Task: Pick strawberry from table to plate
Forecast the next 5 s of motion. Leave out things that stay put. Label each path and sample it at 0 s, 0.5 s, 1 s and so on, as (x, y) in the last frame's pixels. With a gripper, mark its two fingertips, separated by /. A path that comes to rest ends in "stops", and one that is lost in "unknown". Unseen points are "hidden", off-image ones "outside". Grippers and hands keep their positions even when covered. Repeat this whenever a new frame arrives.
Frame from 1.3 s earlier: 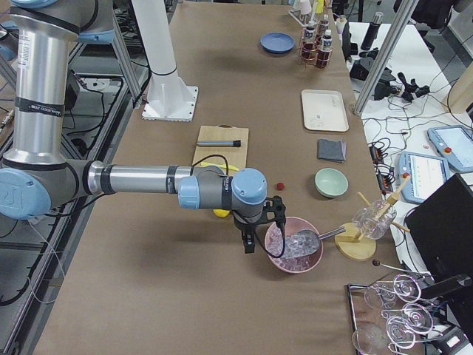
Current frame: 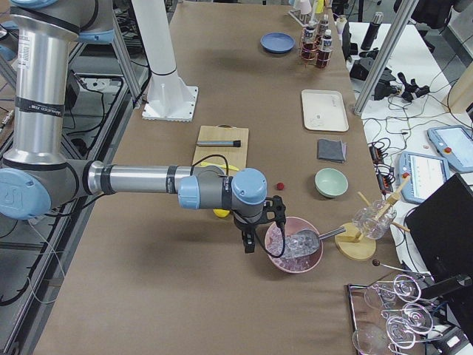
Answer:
blue plate: (277, 42) (277, 42) (277, 42) (277, 42) (277, 42) (277, 42) (276, 43) (274, 44) (279, 41) (278, 49) (270, 67)
left gripper: (250, 253)/(249, 247) (249, 252)/(249, 247) (252, 246)/(251, 240) (259, 227)/(257, 221) (259, 225)/(257, 219) (259, 222)/(257, 217) (258, 220)/(257, 215) (257, 219)/(256, 214) (269, 203)/(268, 198) (277, 195)/(276, 190) (281, 194)/(280, 189)
right gripper: outside outside outside (273, 20)/(274, 18) (274, 27)/(274, 24) (275, 33)/(275, 30) (275, 35)/(275, 33) (276, 35)/(276, 34) (279, 33)/(279, 31) (276, 40)/(276, 38) (268, 56)/(268, 54)

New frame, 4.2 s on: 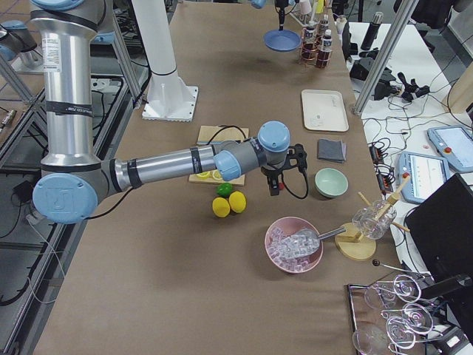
blue plate: (282, 40) (274, 57) (267, 75) (261, 90) (259, 95) stops
red strawberry: (280, 186) (280, 186) (280, 186) (280, 186) (280, 185) (285, 169) hidden hidden hidden hidden (259, 89)
left gripper: (275, 195)/(273, 190) (279, 195)/(277, 189) (282, 194)/(281, 189) (285, 193)/(284, 187) (283, 187)/(282, 184) (283, 165)/(282, 161) (268, 136)/(267, 132) (253, 107)/(252, 104) (267, 134)/(267, 130) (276, 176)/(275, 171) (278, 227)/(276, 221)
right gripper: (281, 31)/(281, 30) (273, 47)/(273, 46) (265, 64)/(265, 62) (258, 77)/(258, 75) (257, 78)/(257, 75) (262, 72)/(261, 69) (266, 62)/(266, 59) (270, 52)/(270, 49) (273, 43)/(273, 40) (273, 30)/(273, 28) (271, 14)/(271, 12)

